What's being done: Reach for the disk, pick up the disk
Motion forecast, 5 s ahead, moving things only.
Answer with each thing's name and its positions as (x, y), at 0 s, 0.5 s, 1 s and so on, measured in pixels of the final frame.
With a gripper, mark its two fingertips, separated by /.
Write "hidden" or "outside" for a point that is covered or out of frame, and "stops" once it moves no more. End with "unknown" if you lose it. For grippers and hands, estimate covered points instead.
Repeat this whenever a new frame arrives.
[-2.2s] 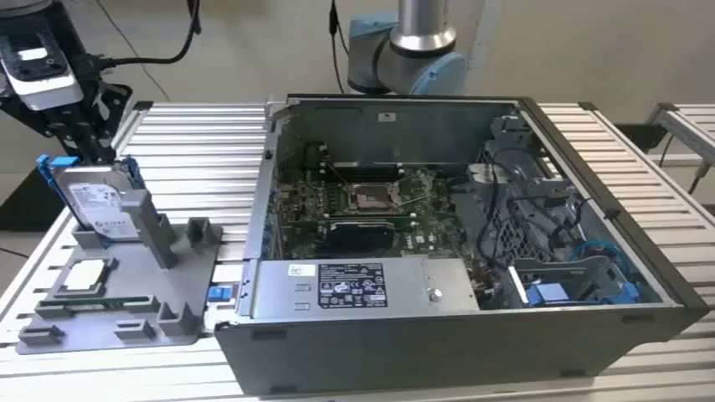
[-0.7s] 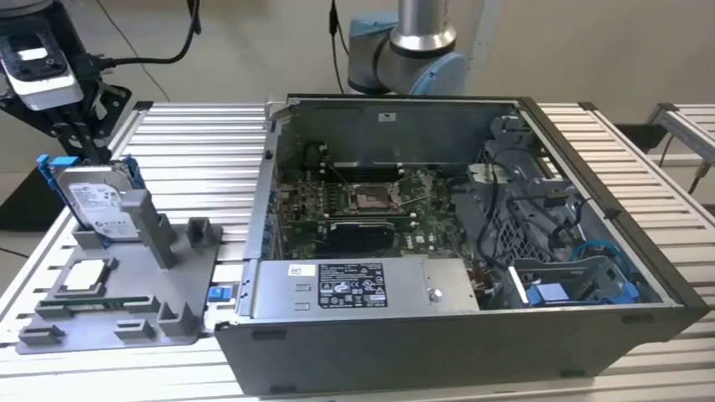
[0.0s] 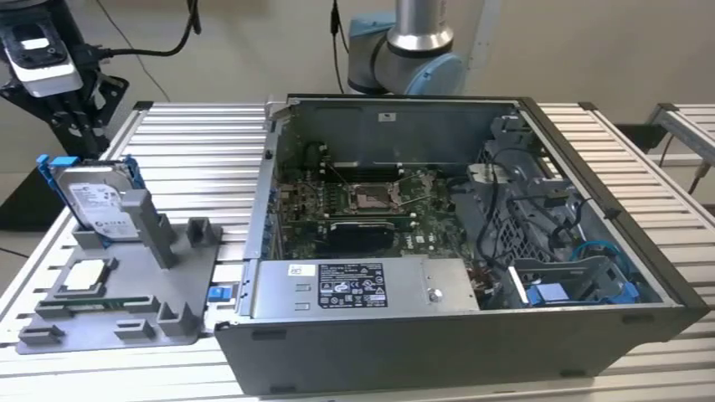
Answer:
gripper: (105, 151)/(105, 151) (89, 149)/(89, 149) (72, 149)/(72, 149) (64, 154)/(64, 154) stops

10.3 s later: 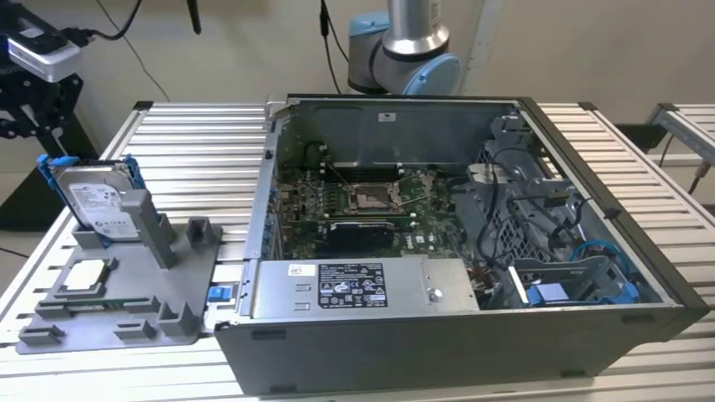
gripper: (58, 156)/(58, 156) (58, 157)/(58, 157) (57, 157)/(57, 157) (57, 157)/(57, 157) (56, 157)/(56, 157) (56, 158)/(56, 158) (56, 158)/(56, 158) (58, 159)/(58, 159) (61, 159)/(61, 159) (67, 150)/(51, 163) (77, 131)/(31, 172)

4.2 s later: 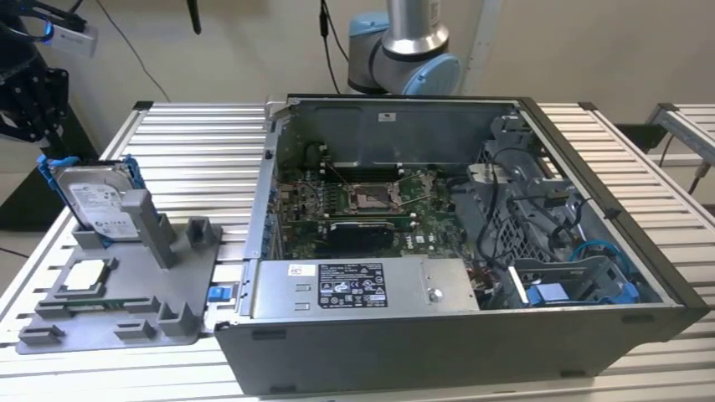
gripper: (61, 159)/(61, 159) (77, 131)/(31, 172) (78, 131)/(32, 172) (80, 130)/(36, 171) (82, 130)/(38, 170) (84, 131)/(40, 171) (87, 135)/(44, 175) (89, 140)/(49, 181) (91, 146)/(55, 186) (92, 151)/(59, 191) (93, 156)/(63, 196)

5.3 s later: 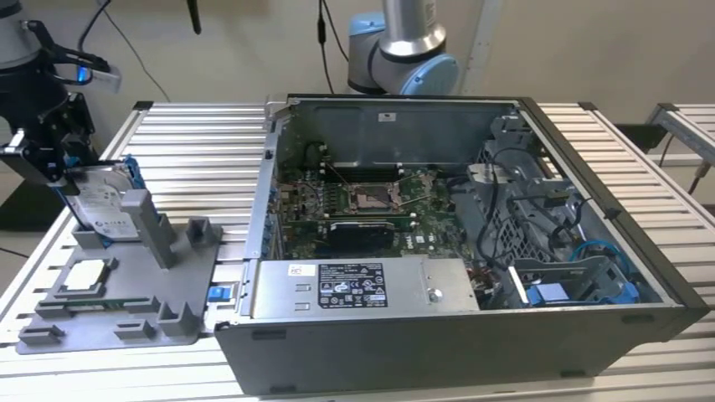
gripper: (95, 158)/(66, 199) (97, 163)/(70, 204) (101, 168)/(76, 209) (103, 169)/(79, 211) stops

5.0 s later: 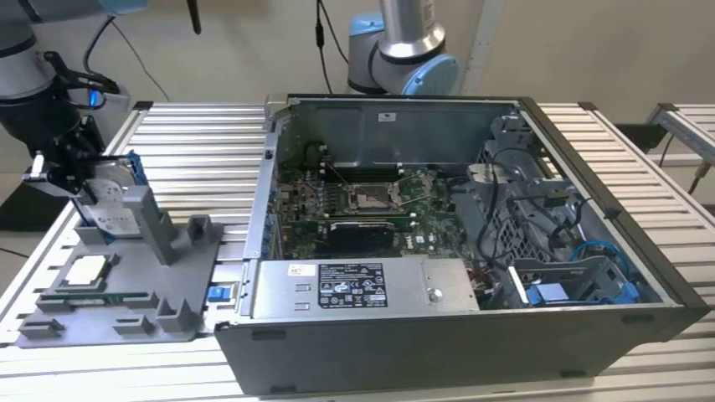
hard disk in blue caddy: (104, 195) (104, 195) (105, 195) (106, 195) (106, 193) (104, 189) (102, 185) (100, 181) (97, 175) (94, 168) (92, 162)
gripper: (104, 171)/(80, 213) (104, 171)/(81, 213) (102, 169)/(79, 211) (95, 195)/(95, 195) (95, 195)/(95, 195) (93, 192)/(93, 192) (89, 186)/(89, 186) (87, 181)/(87, 181) (83, 175)/(83, 175) (79, 168)/(79, 168) (76, 161)/(76, 161)

